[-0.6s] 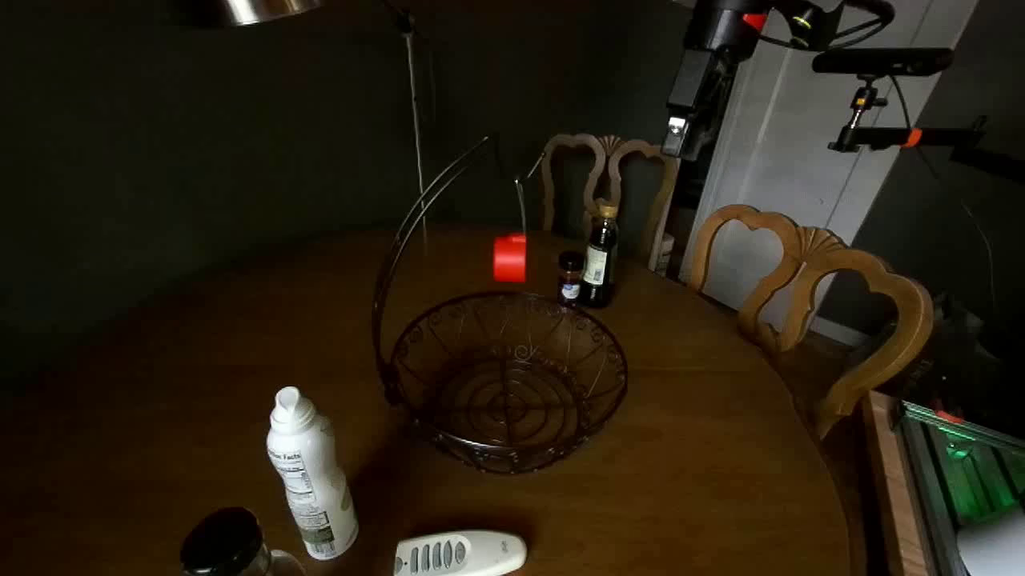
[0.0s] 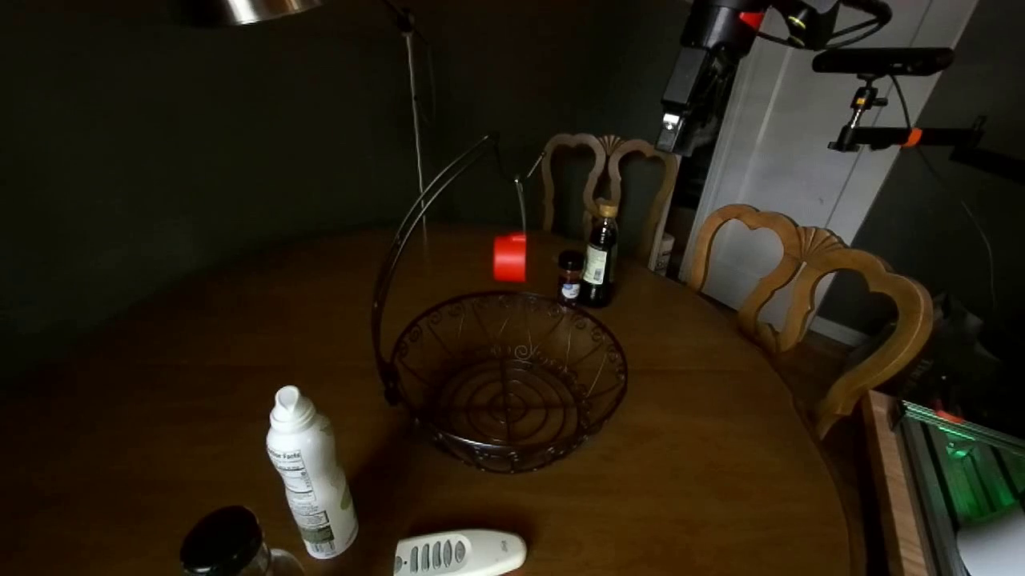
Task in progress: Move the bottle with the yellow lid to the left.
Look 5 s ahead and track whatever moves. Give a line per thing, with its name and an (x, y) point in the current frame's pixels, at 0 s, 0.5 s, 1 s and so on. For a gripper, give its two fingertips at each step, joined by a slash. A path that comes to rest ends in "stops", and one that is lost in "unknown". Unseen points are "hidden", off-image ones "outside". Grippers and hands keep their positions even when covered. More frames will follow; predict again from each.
dark bottle with yellow lid: (599, 258) (599, 258) (599, 258) (599, 258) (599, 258) (599, 258) (599, 258) (625, 241) (665, 223) (686, 230) (701, 250)
gripper: (682, 157)/(665, 155) (653, 154)/(627, 159) (637, 180)/(608, 191) (635, 195)/(606, 207) (627, 204)/(604, 214) (621, 206)/(600, 215) (614, 213)/(602, 218) (634, 191)/(621, 198) (677, 155)/(668, 163) (703, 146)/(707, 156) (722, 160)/(736, 171)

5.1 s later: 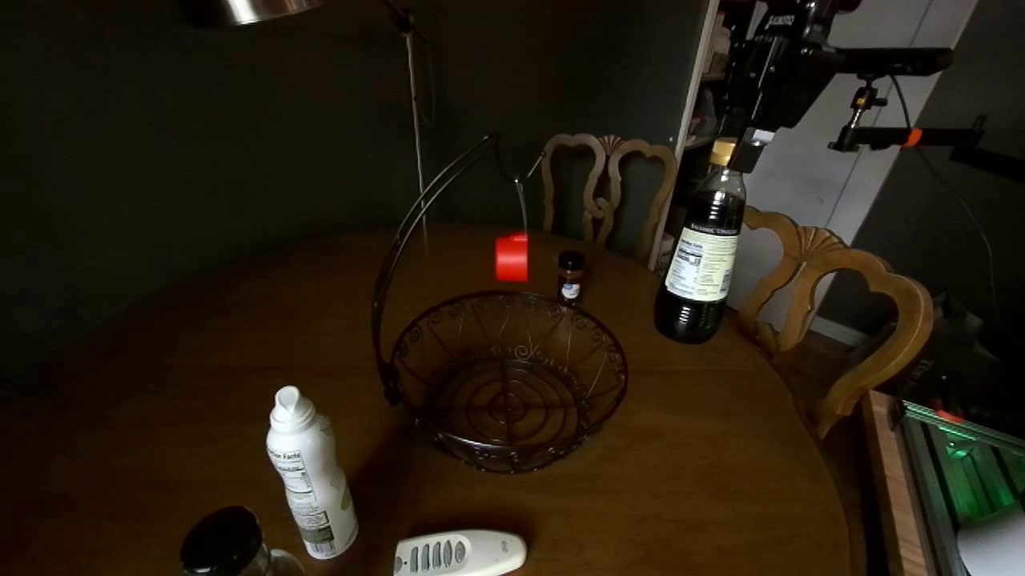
dark bottle with yellow lid: (703, 253) (700, 333) (688, 417) (646, 506) (642, 551) (606, 560) (521, 565) (436, 570) (371, 571) (316, 570) (312, 570)
gripper: (722, 160)/(736, 171) (716, 207)/(742, 222) (691, 291)/(740, 317) (642, 414)/(701, 444) (639, 438)/(697, 467) (602, 473)/(658, 499) (466, 530)/(523, 550) outside outside (291, 541)/(444, 564) (379, 429)/(504, 464)

